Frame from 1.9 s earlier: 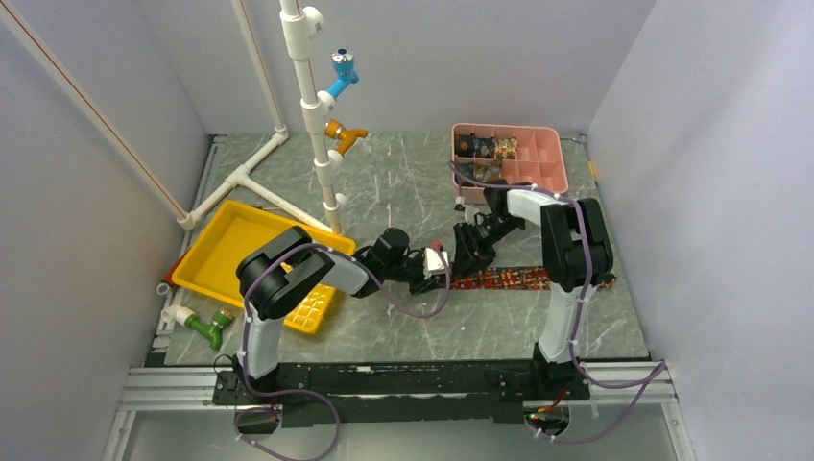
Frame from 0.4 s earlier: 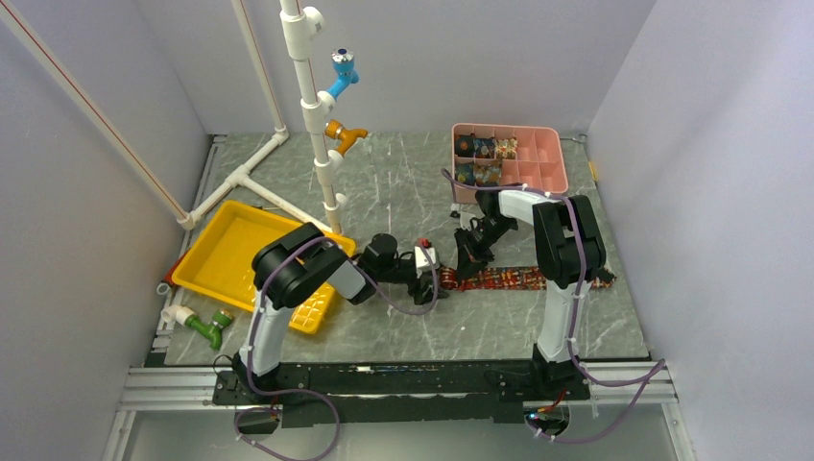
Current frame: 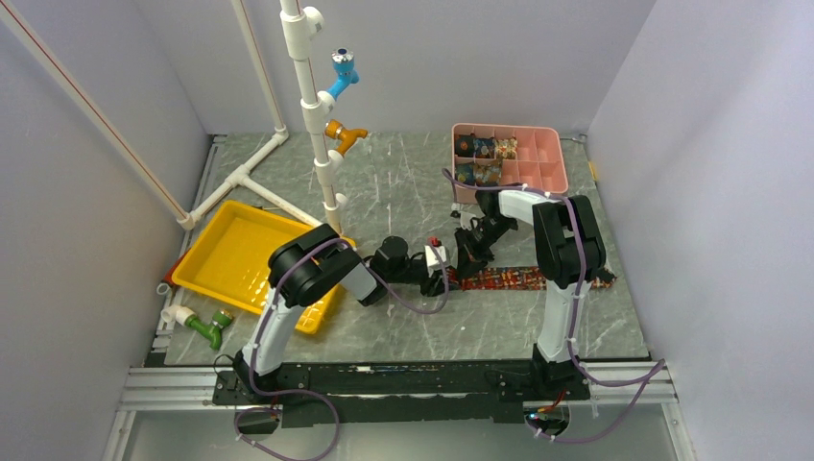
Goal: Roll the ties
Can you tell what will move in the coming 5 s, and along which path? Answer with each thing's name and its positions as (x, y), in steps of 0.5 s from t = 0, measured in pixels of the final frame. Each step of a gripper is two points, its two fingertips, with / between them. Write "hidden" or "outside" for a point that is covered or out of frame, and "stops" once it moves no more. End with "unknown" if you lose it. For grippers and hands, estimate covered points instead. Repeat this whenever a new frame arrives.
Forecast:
red patterned tie: (524, 278) (525, 277) (525, 276) (525, 276) (523, 276) (519, 276) (516, 275) (515, 274) (515, 274) (509, 271) (506, 270)
robot's left gripper: (458, 276)/(460, 287) (453, 277)/(454, 285) (453, 277)/(454, 285) (453, 277)/(454, 285) (447, 273)/(448, 296) (461, 275)/(462, 287) (449, 278)/(450, 287) (449, 278)/(450, 287) (448, 279)/(449, 287) (446, 277)/(448, 291) (433, 277)/(435, 302)
robot's right gripper: (458, 281)/(458, 281) (459, 270)/(469, 271) (448, 270)/(456, 272) (452, 275)/(453, 275) (460, 281)/(460, 281) (460, 281)/(460, 281) (469, 268)/(475, 270) (460, 271)/(469, 273) (461, 268)/(466, 269) (454, 285)/(456, 286) (455, 286)/(457, 287)

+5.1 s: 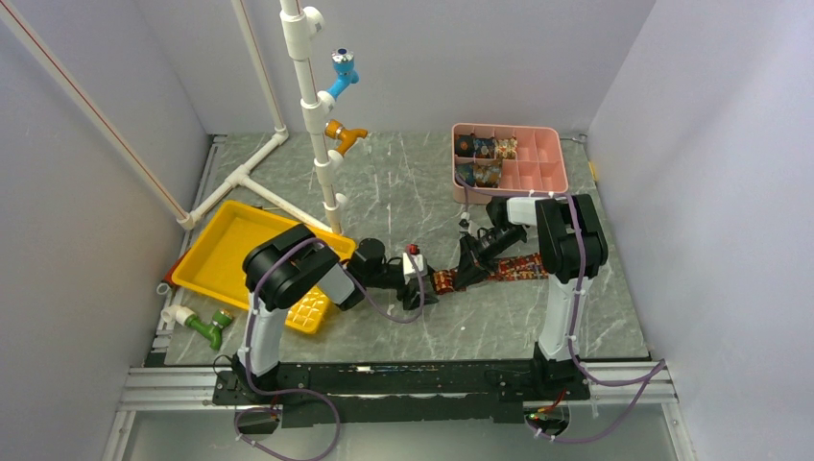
robot's left gripper: (436, 274)/(438, 301) (448, 277)/(451, 295) (451, 273)/(453, 296) (452, 269)/(454, 298) (450, 263)/(452, 293) (451, 268)/(451, 294) (452, 279)/(451, 289) (441, 273)/(441, 283) (439, 268)/(439, 278) (435, 273)/(435, 282) (434, 273)/(434, 283)
robot's right gripper: (455, 286)/(457, 287) (454, 286)/(456, 288) (453, 287)/(456, 288) (453, 287)/(456, 288) (453, 287)/(456, 288) (453, 287)/(455, 289) (452, 286)/(456, 288) (476, 265)/(481, 266) (481, 277)/(486, 278) (475, 255)/(478, 256) (439, 277)/(440, 278)

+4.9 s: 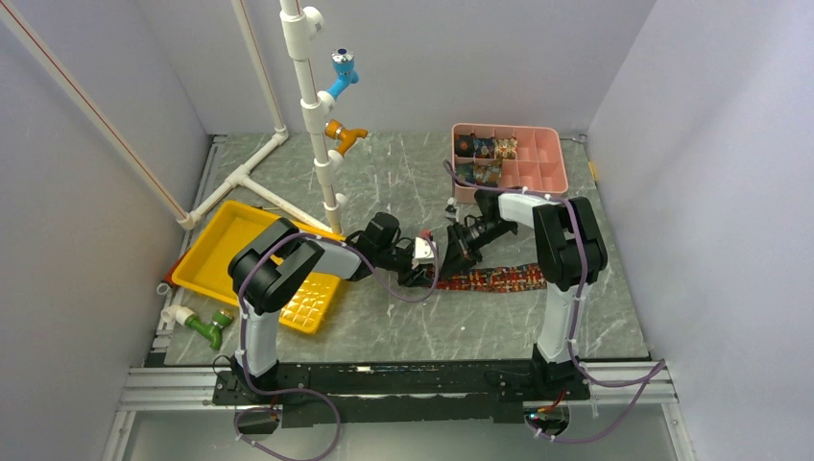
robot's left gripper: (435, 273)/(434, 283) (434, 271)/(433, 287) (418, 266)/(419, 286) (430, 269)/(431, 280) (446, 268)/(446, 282) (446, 268)/(446, 283) (446, 268)/(446, 285) (444, 268)/(445, 281) (436, 269)/(439, 284) (440, 269)/(443, 287) (444, 271)/(446, 287)

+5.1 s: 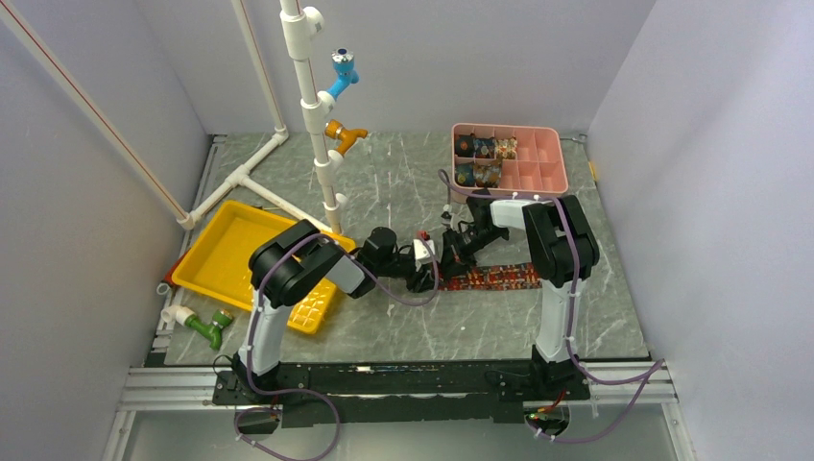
robot's right gripper: (437, 281)/(437, 281) (443, 277)/(449, 278) (442, 275)/(451, 278) (440, 271)/(443, 273) (448, 278)/(448, 278) (456, 282)/(457, 282) (456, 282)/(456, 283) (444, 277)/(451, 279) (444, 267)/(455, 271) (443, 273)/(444, 273) (456, 276)/(457, 276)

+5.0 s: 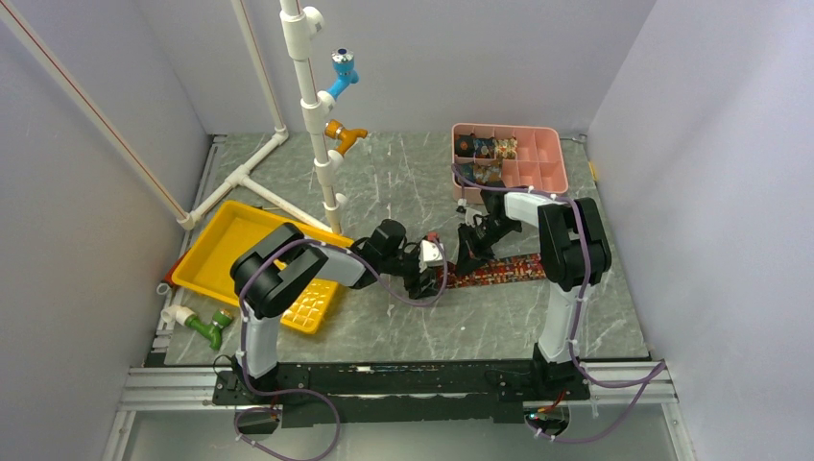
robot's left gripper: (440, 270)/(442, 294) (451, 269)/(454, 283) (443, 270)/(444, 282) (443, 270)/(444, 283) (443, 266)/(446, 289) (460, 262)/(464, 284) (452, 270)/(453, 282) (448, 271)/(450, 282) (449, 268)/(451, 283) (451, 265)/(454, 290) (466, 264)/(469, 291)
robot's right gripper: (456, 276)/(457, 276) (456, 276)/(457, 277) (453, 269)/(464, 271) (449, 271)/(450, 271) (465, 275)/(466, 275) (466, 275)/(466, 275) (461, 271)/(468, 271) (446, 266)/(454, 268) (454, 272)/(455, 272) (476, 278)/(476, 278) (476, 278)/(476, 278)

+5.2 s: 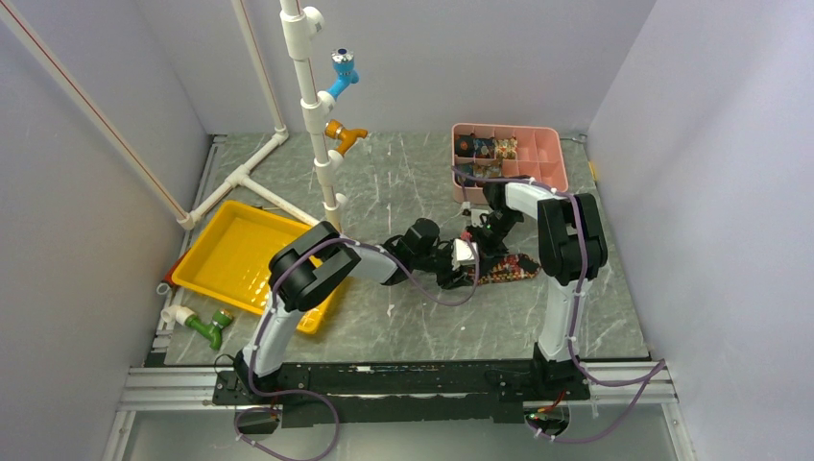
red patterned tie: (500, 269) (485, 270) (475, 271) stops
robot's left gripper: (472, 268)/(473, 284) (446, 271)/(447, 281) (445, 271)/(446, 281) (445, 271)/(446, 281) (445, 270)/(446, 281) (440, 273)/(441, 284) (440, 272)/(442, 283) (440, 273)/(442, 283) (440, 273)/(442, 284) (444, 267)/(447, 288) (457, 264)/(462, 286)
robot's right gripper: (475, 278)/(476, 278) (472, 261)/(477, 262) (471, 258)/(483, 260) (477, 261)/(477, 261) (486, 275)/(486, 275) (486, 275)/(486, 275) (469, 257)/(483, 258) (444, 262)/(453, 266) (445, 268)/(446, 268) (460, 271)/(460, 271) (464, 272)/(465, 272)

